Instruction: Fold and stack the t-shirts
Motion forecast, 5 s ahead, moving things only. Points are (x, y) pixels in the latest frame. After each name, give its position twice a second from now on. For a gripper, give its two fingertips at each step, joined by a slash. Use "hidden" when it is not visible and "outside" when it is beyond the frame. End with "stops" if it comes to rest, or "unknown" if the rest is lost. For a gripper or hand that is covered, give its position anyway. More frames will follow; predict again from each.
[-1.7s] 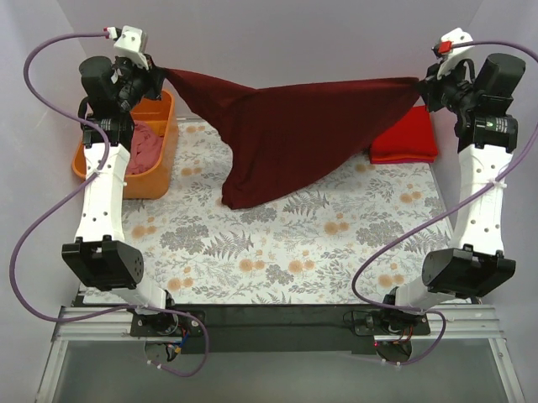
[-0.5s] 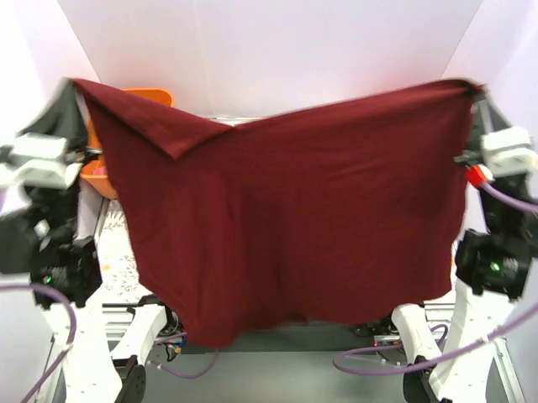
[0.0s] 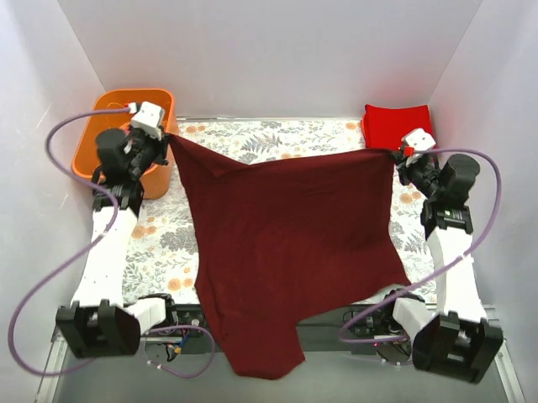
dark red t-shirt: (284, 243) (289, 245) (293, 246) (296, 250) (294, 258) (294, 258) (294, 258) (293, 257) (288, 253) (279, 246) (279, 246)
robot's left gripper: (180, 137)/(180, 137) (213, 147)/(213, 147) (224, 169)/(224, 169) (228, 217)/(228, 217) (228, 238)/(228, 238) (232, 232)/(232, 232) (223, 245)/(233, 243) (214, 221)/(219, 218) (209, 207)/(213, 205) (217, 194)/(231, 187) (229, 227)/(247, 223)
robot's right gripper: (393, 150)/(393, 150) (374, 149)/(374, 149) (374, 150)/(374, 150) (380, 157)/(380, 157) (379, 182)/(379, 182) (381, 183)/(381, 183) (383, 199)/(392, 183) (383, 178)/(395, 160) (368, 199)/(376, 185) (368, 194)/(378, 177) (368, 198)/(374, 185)

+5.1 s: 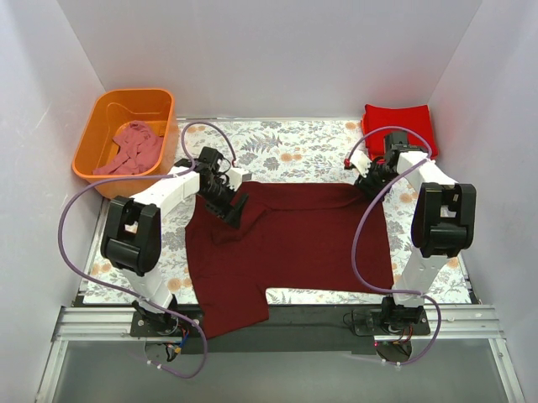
robot's left gripper: (229, 227)/(247, 224) (233, 235)/(234, 235) (234, 220)/(234, 220) (227, 218)/(227, 218) (224, 233)/(229, 232) (249, 234)/(255, 233) (247, 255)/(253, 256) (243, 240)/(251, 241) (235, 226)/(240, 226) (232, 212)/(238, 211) (219, 207)/(224, 205)
robot's right gripper: (369, 200)/(374, 186) (374, 199)/(375, 197) (375, 190)/(375, 190) (378, 195)/(378, 195) (376, 215)/(380, 197) (358, 191)/(362, 185) (331, 201)/(333, 198) (330, 206)/(333, 203) (328, 208)/(331, 204) (308, 209)/(311, 203) (252, 224)/(254, 213)

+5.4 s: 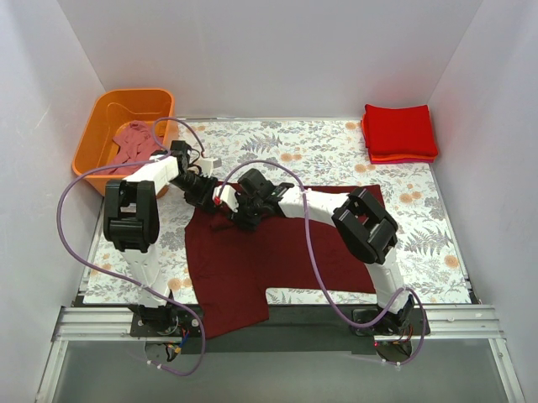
dark red t-shirt: (279, 247) (279, 247) (279, 247) (279, 247) (279, 247) (279, 247) (279, 239) (280, 225) (280, 220) stops
robot's left gripper: (215, 214)/(221, 211) (215, 216)/(217, 215) (215, 213)/(215, 213) (217, 237)/(217, 237) (217, 242)/(221, 239) (217, 199)/(222, 196) (216, 198)/(219, 196) (217, 173)/(221, 170) (208, 187)/(227, 183) (204, 238)/(220, 237) (204, 246)/(220, 246)
robot's right gripper: (238, 227)/(240, 216) (241, 223)/(241, 222) (239, 213)/(239, 213) (254, 233)/(254, 233) (263, 245)/(262, 231) (327, 195)/(333, 186) (357, 197)/(363, 192) (347, 171)/(360, 161) (360, 190)/(373, 168) (380, 261)/(384, 249) (382, 259)/(386, 249)

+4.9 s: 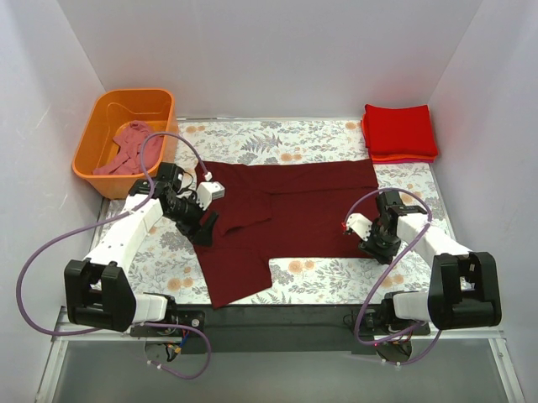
dark red t-shirt: (280, 220) (280, 220) (280, 220) (280, 220) (279, 219) (278, 219) (280, 214) (281, 207) (283, 202) stops
robot's left gripper: (205, 242)/(220, 242) (207, 266)/(218, 268) (213, 277)/(221, 281) (216, 280)/(216, 280) (218, 269)/(218, 269) (210, 273)/(210, 273) (214, 238)/(214, 238) (213, 211)/(213, 211) (214, 199)/(214, 199) (215, 197)/(215, 197) (215, 195)/(215, 195)
robot's right gripper: (381, 262)/(386, 250) (386, 253)/(386, 253) (382, 251)/(382, 251) (381, 250)/(381, 250) (384, 243)/(384, 243) (389, 246)/(389, 246) (388, 230)/(388, 230) (385, 217)/(385, 217) (380, 201)/(380, 201) stops

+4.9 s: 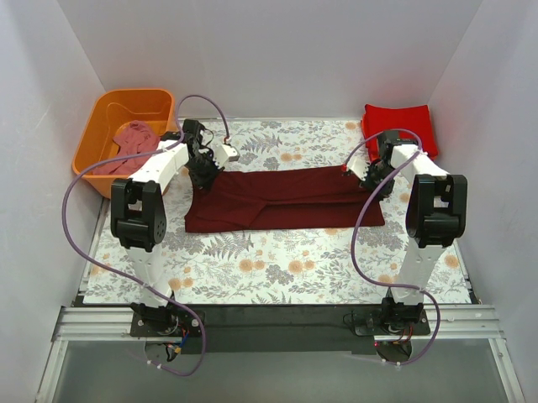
robot's left gripper: (214, 195)/(214, 195) (215, 194)/(216, 194) (186, 202)/(195, 198) (193, 224)/(202, 219) (199, 229)/(199, 229) (199, 233)/(202, 231) (205, 216)/(210, 211) (205, 226)/(210, 220) stops
robot's right gripper: (378, 198)/(378, 198) (377, 202)/(379, 197) (382, 207)/(393, 197) (375, 221)/(387, 216) (382, 223)/(382, 223) (387, 227)/(394, 223) (314, 199)/(321, 194) (258, 217)/(266, 216) (248, 232)/(257, 234) (248, 233)/(253, 236) (250, 234)/(250, 234)

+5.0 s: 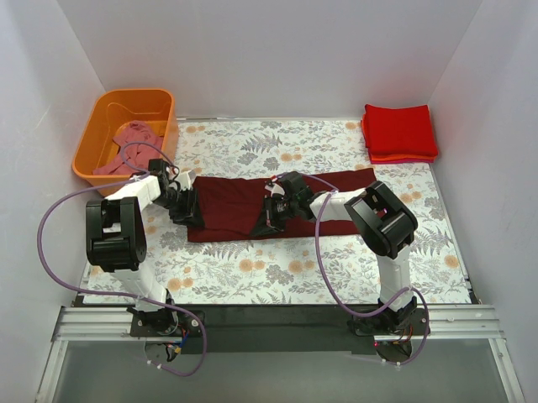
robot's left gripper: (205, 226)/(210, 221) (208, 226)/(211, 223) (208, 217)/(209, 216) (206, 217)/(210, 214) (208, 223)/(211, 220) (209, 216)/(209, 216) (213, 185)/(213, 185) (215, 183)/(215, 183) (215, 181)/(215, 181) (215, 189)/(215, 189) (212, 198)/(212, 197)
robot's right gripper: (250, 234)/(250, 234) (250, 234)/(250, 234) (250, 229)/(250, 229) (251, 224)/(251, 224) (251, 224)/(251, 224) (251, 224)/(251, 224) (256, 205)/(256, 205) (257, 204)/(257, 204) (261, 194)/(261, 194) (262, 200)/(262, 200) (259, 216)/(260, 217)

